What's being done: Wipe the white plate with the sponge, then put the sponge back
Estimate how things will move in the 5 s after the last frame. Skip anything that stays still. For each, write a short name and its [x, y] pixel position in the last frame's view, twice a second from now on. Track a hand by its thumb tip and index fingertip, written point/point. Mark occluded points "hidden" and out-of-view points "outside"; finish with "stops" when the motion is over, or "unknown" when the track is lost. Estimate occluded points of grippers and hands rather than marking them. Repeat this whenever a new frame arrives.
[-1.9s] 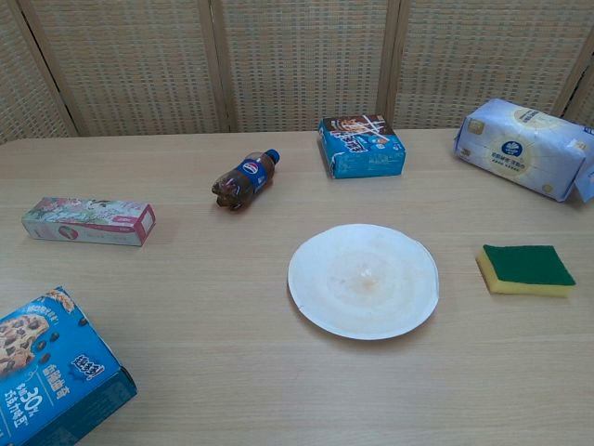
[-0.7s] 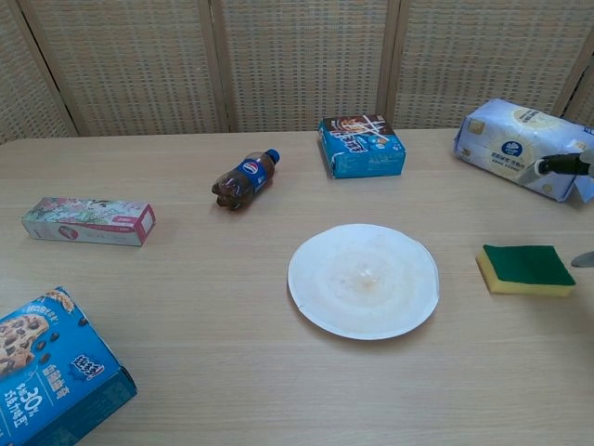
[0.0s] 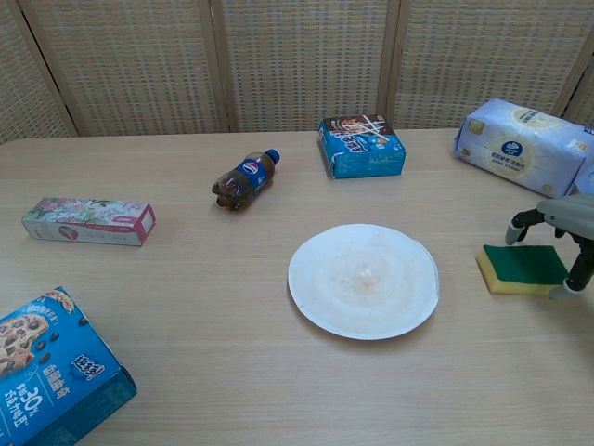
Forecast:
green and yellow sponge: [525, 269] [529, 266] [456, 215] [405, 234] [369, 269] [364, 267] [372, 280] [377, 281] [374, 259] [382, 276] [390, 278]
white plate: [363, 282] [363, 282] [363, 282] [363, 282] [363, 282] [364, 282] [368, 286] [373, 291] [375, 288] [375, 290] [380, 290]
five-fingered robot hand: [551, 295]/[510, 242] [540, 282]/[516, 247] [474, 233]/[442, 200] [426, 245]/[386, 218] [392, 272]/[349, 252] [387, 268]/[345, 252] [392, 278]/[353, 265] [397, 281]/[357, 267] [396, 260]/[355, 244] [403, 276]/[364, 262] [410, 278]/[372, 264]

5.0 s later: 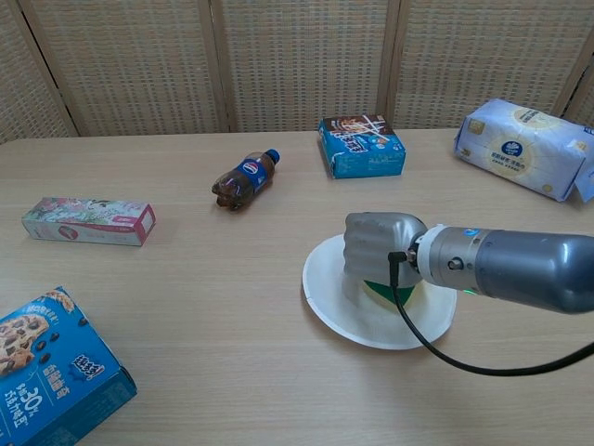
green and yellow sponge: [390, 278] [381, 262] [381, 278] [389, 291] [375, 257] [365, 258] [359, 271] [363, 290] [360, 291] [353, 270] [360, 277]
white plate: [380, 290] [379, 295] [379, 295] [388, 302] [385, 299] [384, 298] [384, 298] [383, 301] stops
five-fingered robot hand: [410, 278]/[372, 264] [401, 262]/[362, 249] [400, 278]/[360, 265] [408, 292]/[369, 277] [395, 260]/[355, 241] [375, 273]/[348, 235] [359, 294]/[346, 243] [364, 311]/[352, 264] [360, 311]/[348, 264] [352, 291]/[342, 243] [360, 298]/[350, 254]

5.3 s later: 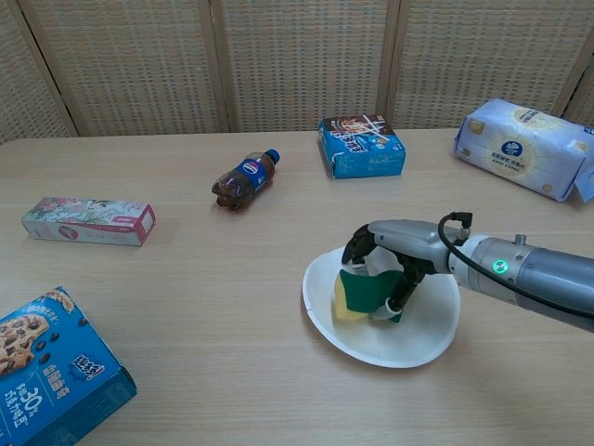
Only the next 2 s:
green and yellow sponge: [368, 295] [365, 270] [406, 199] [456, 219] [455, 222]
five-fingered robot hand: [370, 316]/[359, 275] [365, 290]/[356, 247] [406, 221]/[396, 179] [479, 238]/[447, 182] [553, 189]/[508, 125]

